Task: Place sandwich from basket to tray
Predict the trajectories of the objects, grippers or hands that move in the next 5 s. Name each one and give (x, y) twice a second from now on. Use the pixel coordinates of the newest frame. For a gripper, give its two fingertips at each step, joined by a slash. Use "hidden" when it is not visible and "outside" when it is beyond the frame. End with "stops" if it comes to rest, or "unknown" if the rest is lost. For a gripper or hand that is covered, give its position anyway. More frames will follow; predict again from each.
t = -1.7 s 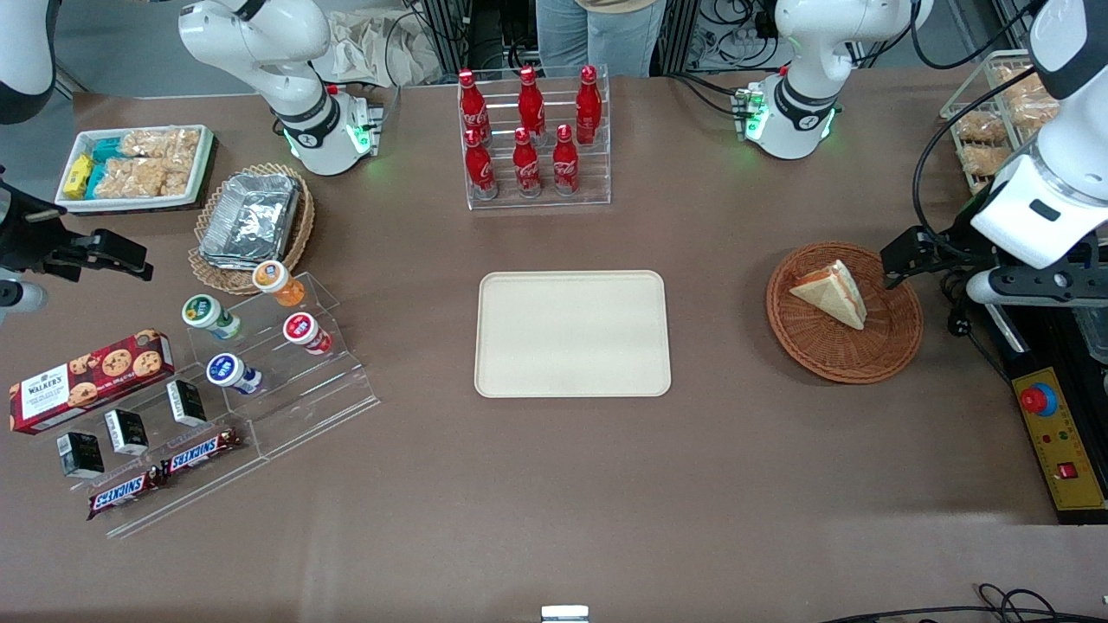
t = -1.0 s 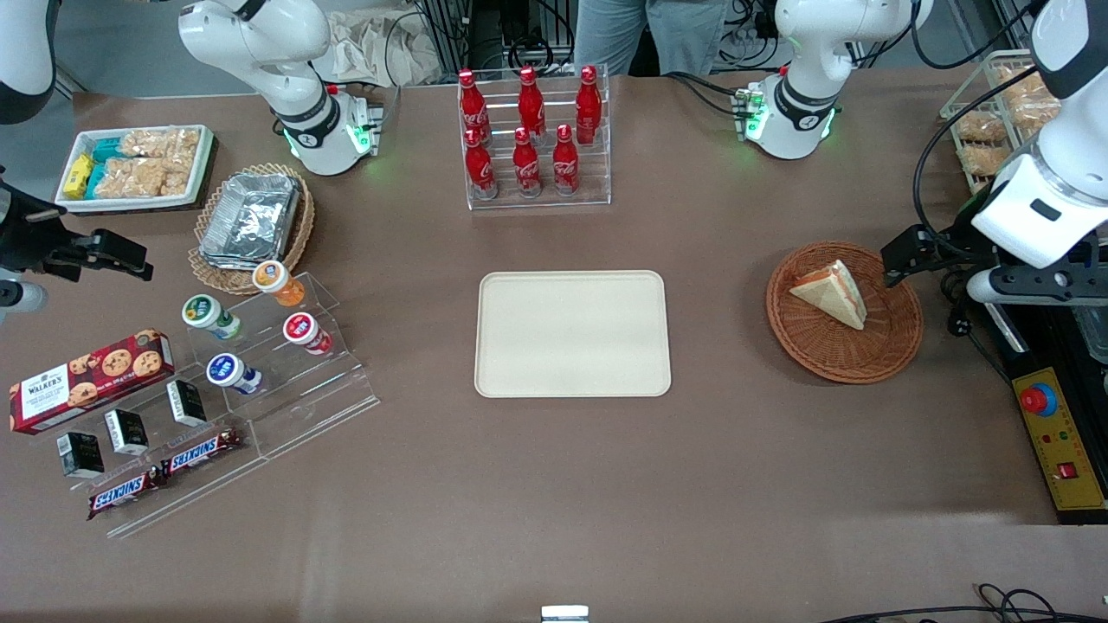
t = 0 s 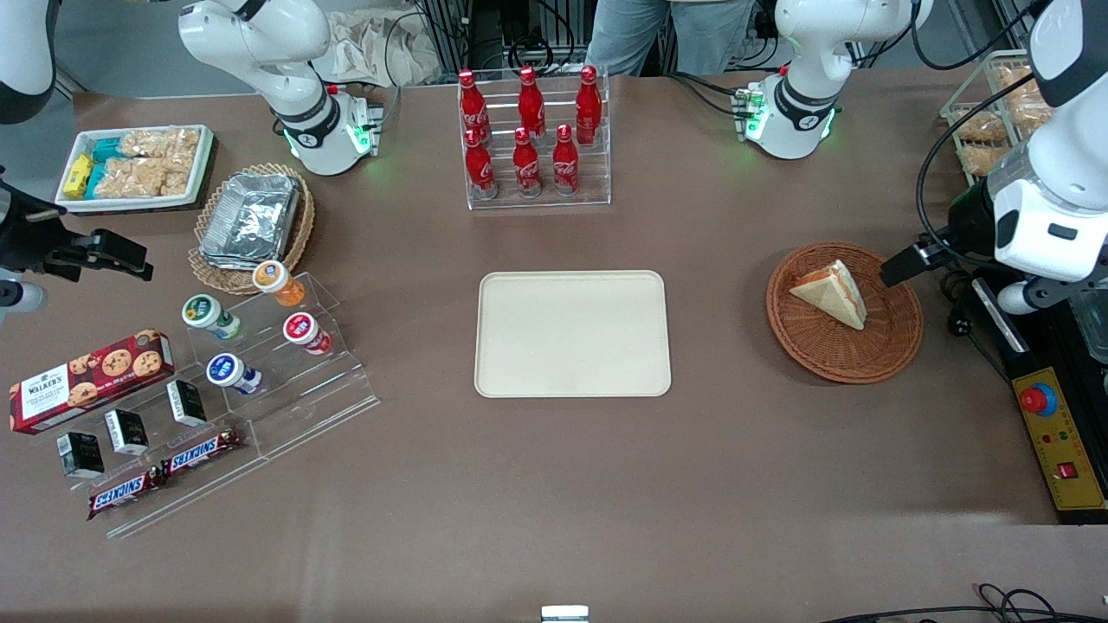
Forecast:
gripper: (887, 282)/(943, 254) (876, 281)/(922, 243) (866, 283)/(905, 243) (872, 284)/(903, 246) (859, 286)/(886, 250) (847, 287)/(872, 252) (843, 289)/(866, 255) (842, 295)/(864, 262) (838, 300)/(859, 267) (831, 302)/(852, 270) (827, 303)/(847, 273)

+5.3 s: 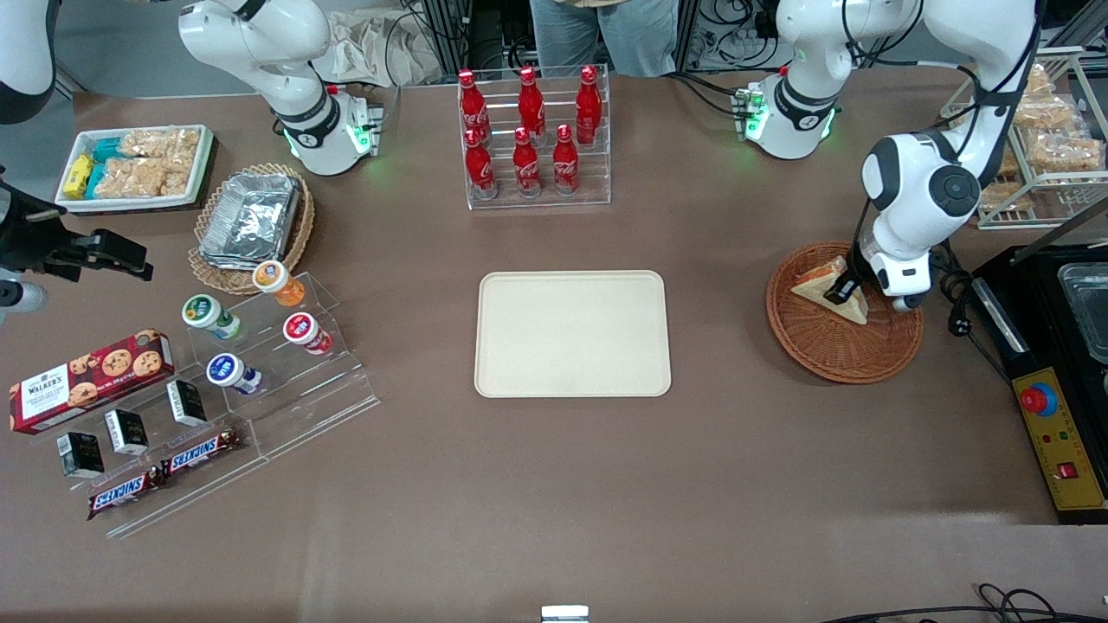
triangular sandwich: (833, 289) (832, 287) (815, 284) (774, 283) (712, 285) (671, 299) (652, 318) (647, 324) stops
gripper: (829, 299)/(841, 280) (831, 295)/(841, 282) (821, 281)/(831, 274) (757, 276)/(769, 272) (697, 261)/(710, 260) (660, 279)/(673, 280) (644, 304)/(657, 305) (642, 314)/(653, 315) (640, 316)/(653, 317) (625, 313)/(668, 318) (630, 324)/(678, 326)

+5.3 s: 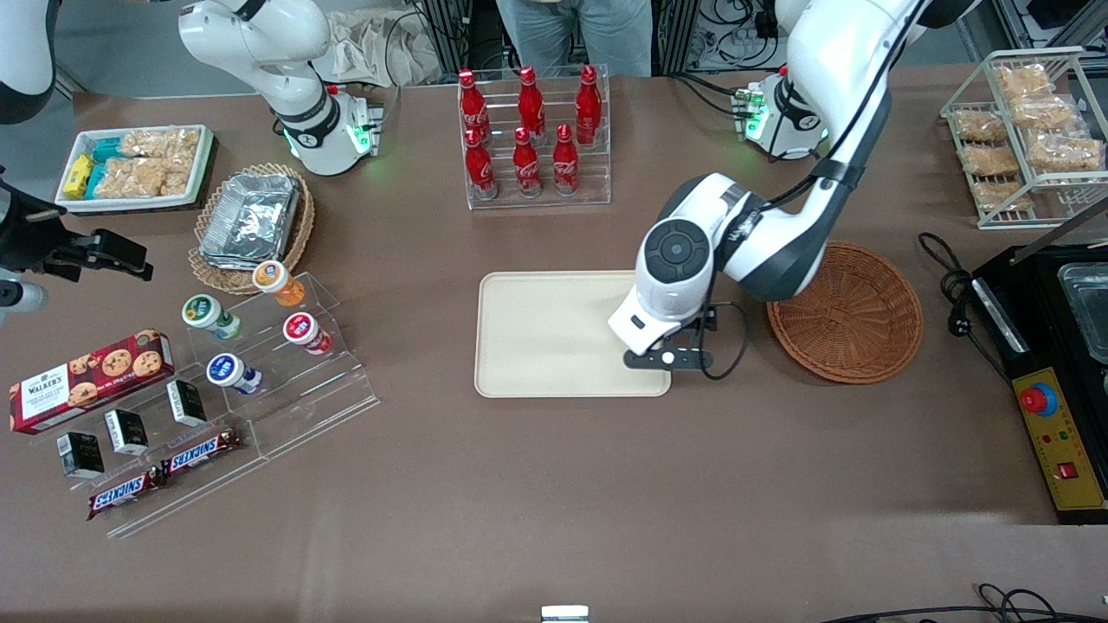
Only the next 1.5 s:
gripper: (640, 330)/(693, 331) (689, 335)/(748, 341) (746, 341)/(810, 345) (779, 337)/(844, 339)

